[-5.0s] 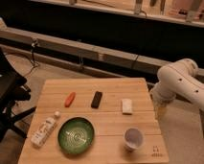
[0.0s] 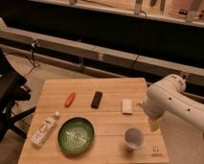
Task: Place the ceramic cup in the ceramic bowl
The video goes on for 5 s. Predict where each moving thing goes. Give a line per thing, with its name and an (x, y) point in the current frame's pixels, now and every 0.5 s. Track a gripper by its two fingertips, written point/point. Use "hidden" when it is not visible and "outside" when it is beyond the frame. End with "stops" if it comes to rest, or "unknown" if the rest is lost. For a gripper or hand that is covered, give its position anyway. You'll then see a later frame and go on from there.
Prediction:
pale ceramic cup: (133, 139) (133, 139) (133, 139) (133, 139) (133, 139) (133, 139) (133, 139) (132, 138) (130, 136) (125, 134) (121, 131)
robot's right gripper: (152, 130)/(138, 108) (151, 131)/(137, 108) (139, 131)/(124, 109) (132, 137)/(116, 117) (132, 140)/(117, 119) (132, 140)/(117, 120) (132, 140)/(117, 120) (127, 135)/(120, 126) (124, 131)/(123, 128) (120, 128)/(119, 127) (116, 125)/(115, 123)

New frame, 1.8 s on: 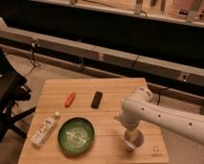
pale ceramic cup: (133, 139) (133, 139) (133, 139) (132, 138) (131, 137) (127, 135) (123, 132) (120, 130) (117, 128) (111, 127) (105, 127)
robot's right gripper: (131, 140)/(116, 120) (132, 140)/(117, 120) (132, 140)/(117, 120) (129, 137)/(119, 123) (126, 132)/(123, 129) (120, 128)/(119, 127) (119, 126)/(118, 125) (115, 124)/(114, 123) (109, 122)/(108, 120) (104, 121)/(103, 120) (101, 122)/(99, 121)

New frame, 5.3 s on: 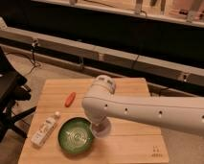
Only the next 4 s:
pale ceramic cup: (101, 128) (97, 130) (93, 131) (91, 132) (89, 133) (88, 133) (87, 133) stops
robot's right gripper: (96, 122)/(94, 121) (92, 123)/(91, 122) (88, 125)/(87, 124) (85, 127)/(83, 126) (83, 127)/(82, 126) (82, 128)/(81, 127) (81, 128)/(80, 127) (83, 130)/(77, 125) (83, 130)/(76, 125)

